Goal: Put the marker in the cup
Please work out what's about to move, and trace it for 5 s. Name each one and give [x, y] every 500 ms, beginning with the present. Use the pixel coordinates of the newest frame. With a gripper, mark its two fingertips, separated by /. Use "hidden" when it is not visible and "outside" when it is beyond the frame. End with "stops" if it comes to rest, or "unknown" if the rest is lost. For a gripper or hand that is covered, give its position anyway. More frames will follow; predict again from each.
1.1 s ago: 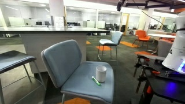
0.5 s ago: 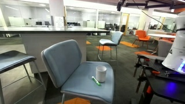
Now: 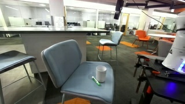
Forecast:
green and white marker: [96, 81] [96, 81] [96, 81] [96, 81] [96, 81] [96, 81] [96, 81] [96, 81] [96, 82] [93, 81] [89, 79]
gripper: [116, 19]/[115, 18] [112, 34]/[106, 35] [104, 54]/[91, 57] [105, 65]/[92, 70] [103, 73]/[92, 77] [102, 77]/[91, 81] [101, 81]/[92, 85] [102, 81]/[92, 84] [100, 83]/[93, 85] [96, 84]/[94, 85] [91, 82]/[89, 82]

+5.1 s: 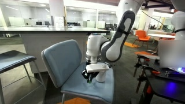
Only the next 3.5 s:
green and white marker: [88, 79] [88, 75] [95, 69] [103, 64] [106, 63] [105, 66] [103, 70] [101, 73]
gripper: [90, 81]/[88, 82] [91, 77]/[88, 78] [99, 70]/[96, 70] [106, 64]/[103, 64] [110, 63]/[108, 63] [108, 65]/[106, 65] [106, 69]/[104, 68] [106, 69]/[99, 67]

